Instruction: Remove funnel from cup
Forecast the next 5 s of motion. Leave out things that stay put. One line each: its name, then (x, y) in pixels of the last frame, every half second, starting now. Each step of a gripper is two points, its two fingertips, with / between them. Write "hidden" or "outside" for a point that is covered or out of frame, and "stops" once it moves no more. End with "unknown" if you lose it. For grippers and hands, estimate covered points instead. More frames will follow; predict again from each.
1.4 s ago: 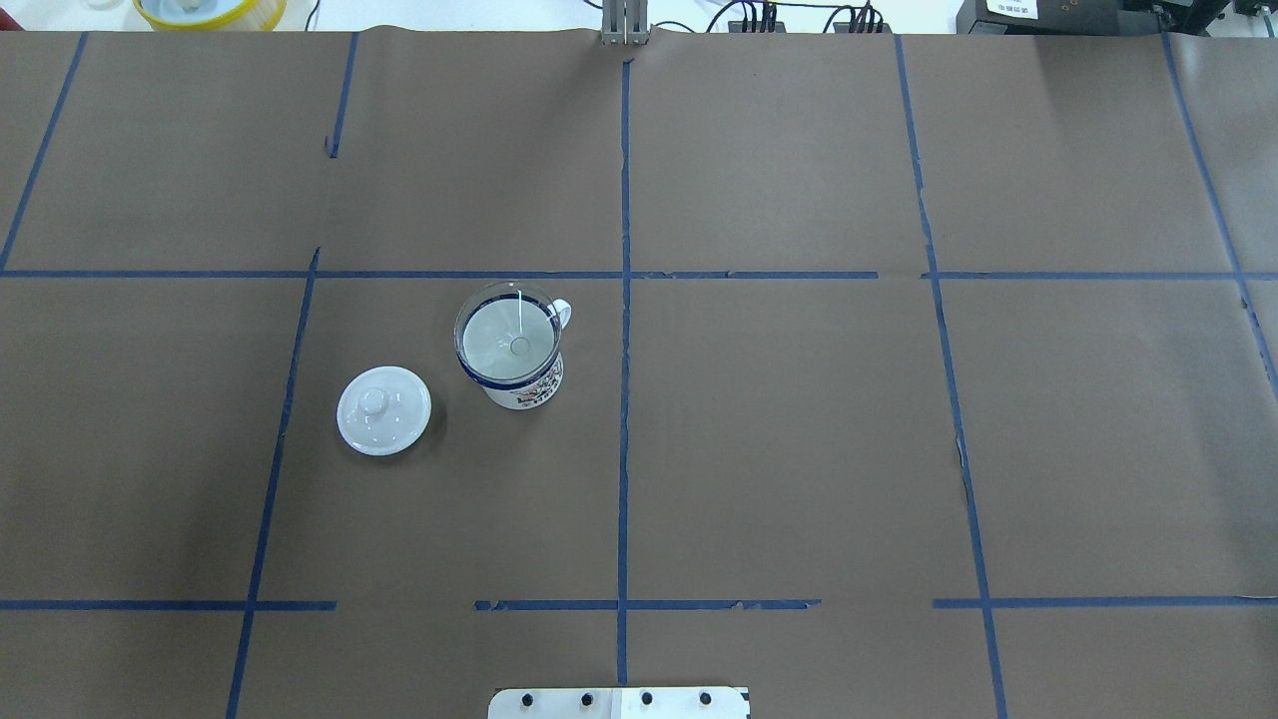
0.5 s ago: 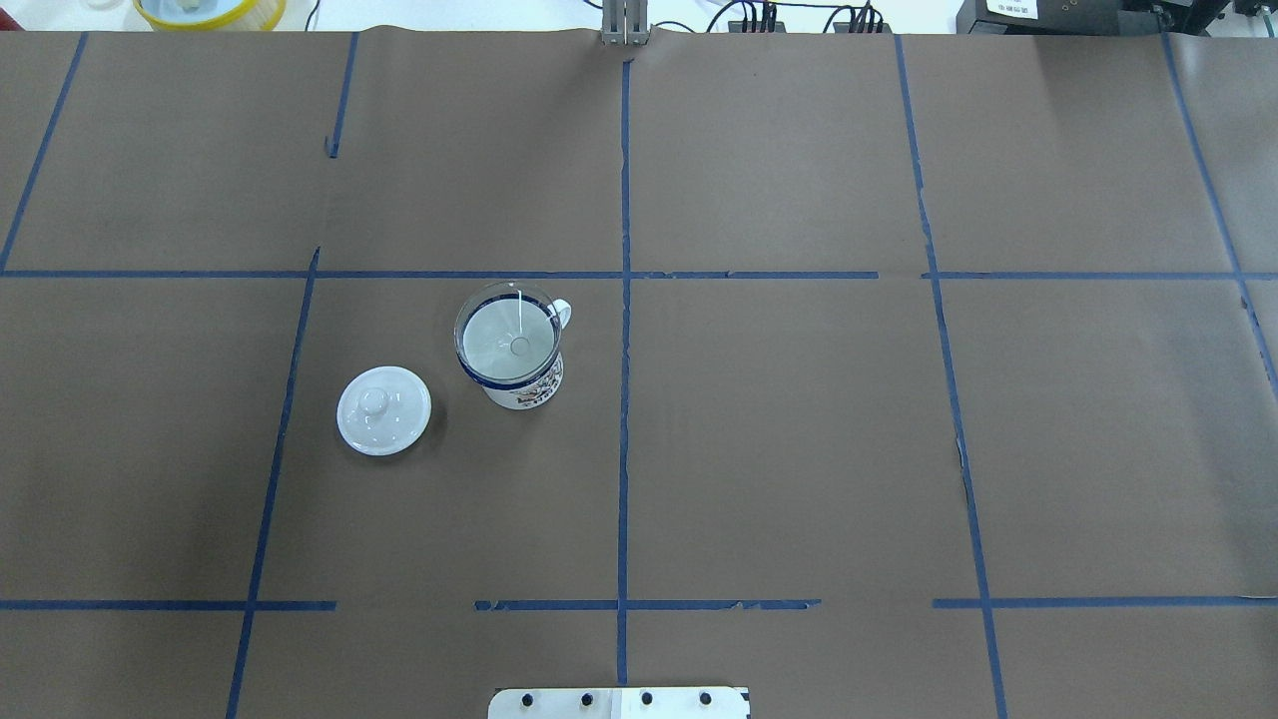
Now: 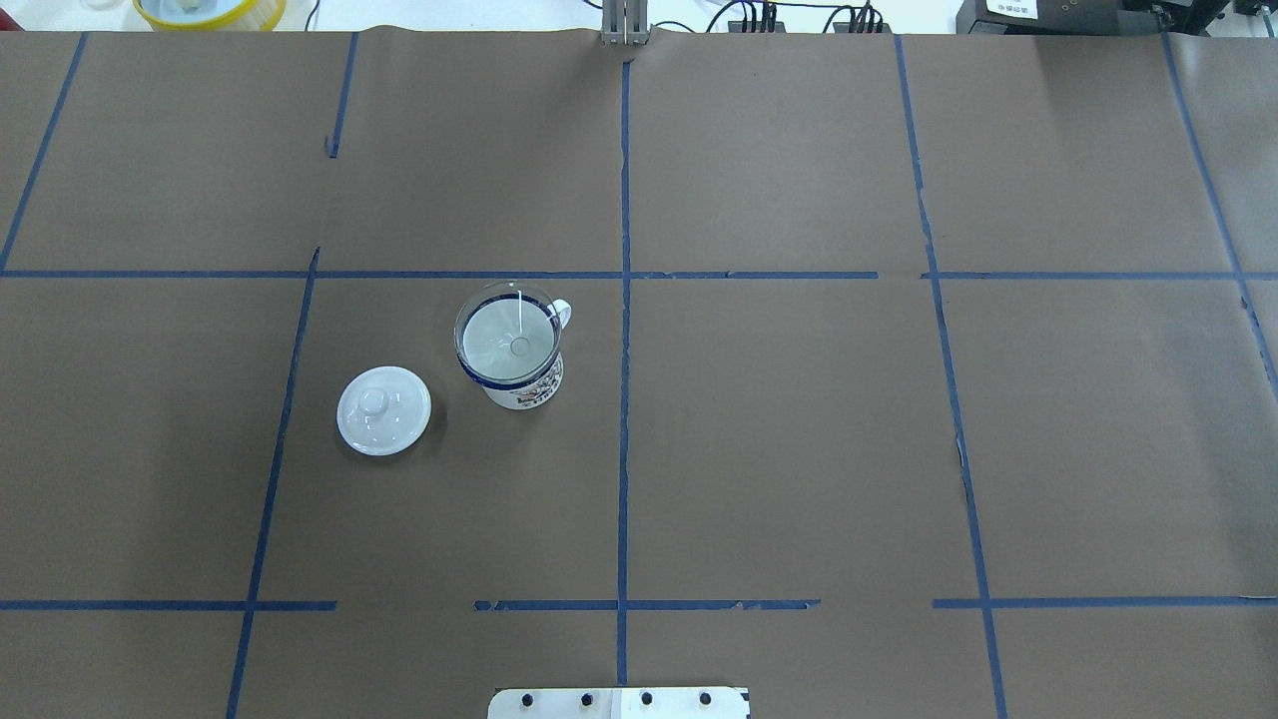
clear glass funnel: (509, 337) (509, 337) (509, 337) (509, 337) (509, 337) (509, 337) (509, 337) (508, 333) (506, 327) (469, 248) (455, 140)
robot's left gripper: outside outside (91, 70)/(173, 67) (374, 184)/(457, 159) (516, 272)/(594, 245) (532, 312)/(602, 291) (534, 318)/(575, 307) (548, 315)/(558, 312) (553, 305)/(556, 304) (523, 232)/(526, 231) (489, 70)/(491, 67)

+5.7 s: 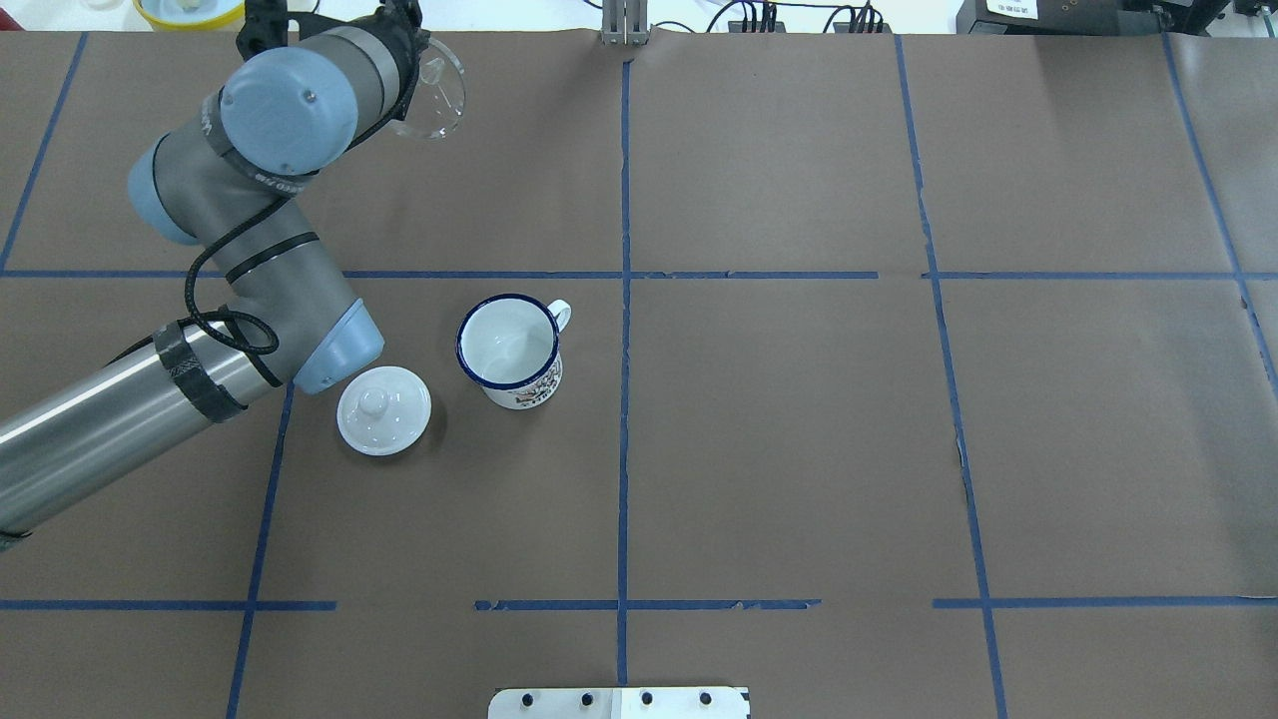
clear glass funnel: (423, 92) (414, 117) (405, 142) (396, 166) stops
robot's left gripper: (420, 40)/(420, 37) (386, 95)/(386, 92) (391, 113)/(391, 111) (396, 123)/(397, 119) (399, 139)/(418, 85) (362, 169)/(419, 122) (257, 258)/(336, 254) (278, 332)/(354, 334) (324, 365)/(399, 370) (334, 374)/(406, 380) (338, 385)/(409, 390)

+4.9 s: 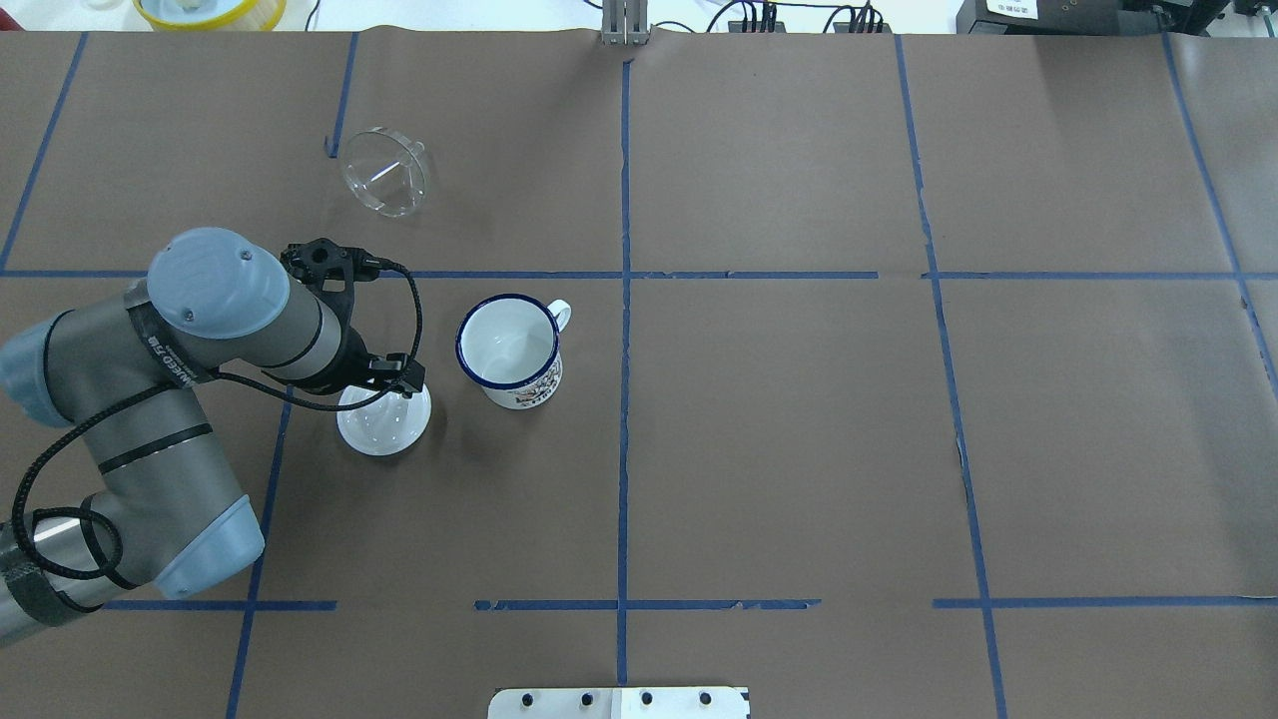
white lid with knob: (383, 409) (383, 409) (383, 409) (383, 409) (384, 409) (386, 408) (385, 406) (410, 365) (467, 320) (504, 315) (504, 329)
robot's left gripper: (338, 384)/(408, 389) (340, 385)/(410, 390) (344, 389)/(414, 394) (347, 396)/(415, 400) (345, 398)/(412, 401) (354, 399)/(404, 401) (365, 394)/(395, 395) (361, 347)/(396, 346) (456, 298)/(491, 295) (486, 300)/(519, 297) (485, 315)/(517, 313)

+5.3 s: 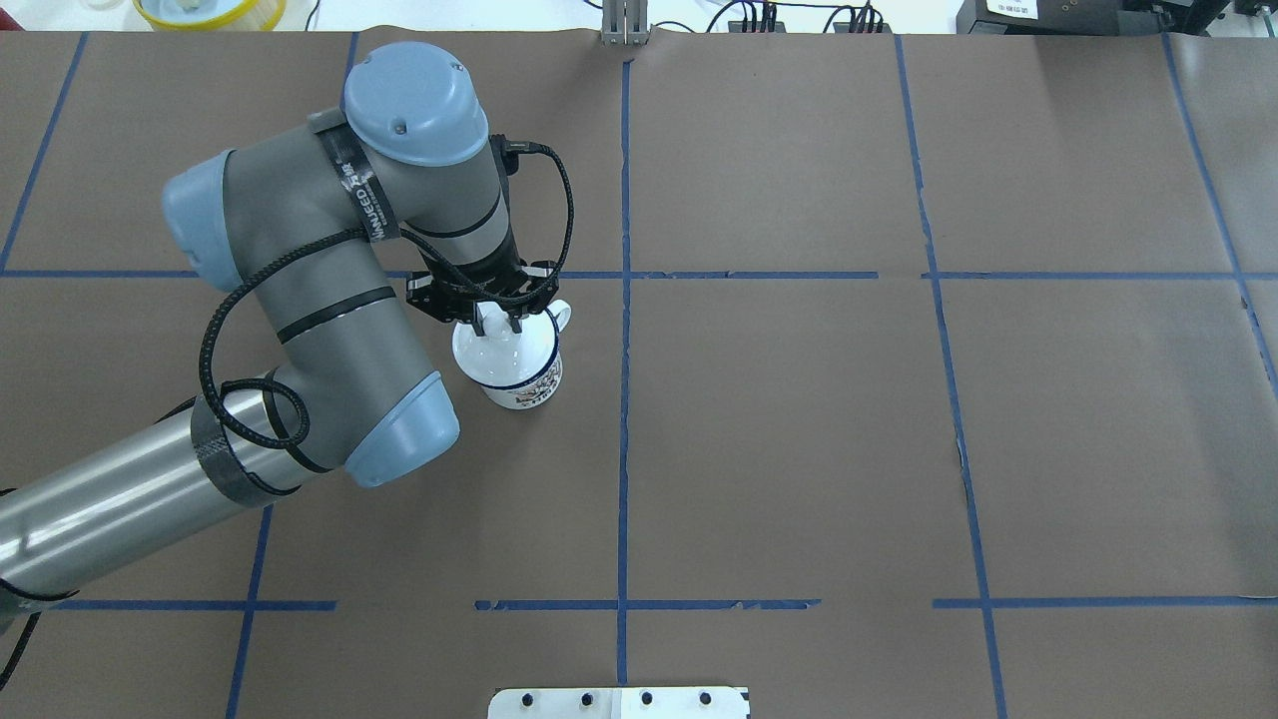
robot's left gripper: (484, 327)/(516, 324) (488, 333)/(519, 330) (486, 338)/(520, 334) (452, 332)/(536, 323) (373, 264)/(464, 258) (99, 120)/(193, 143) outside outside outside stops

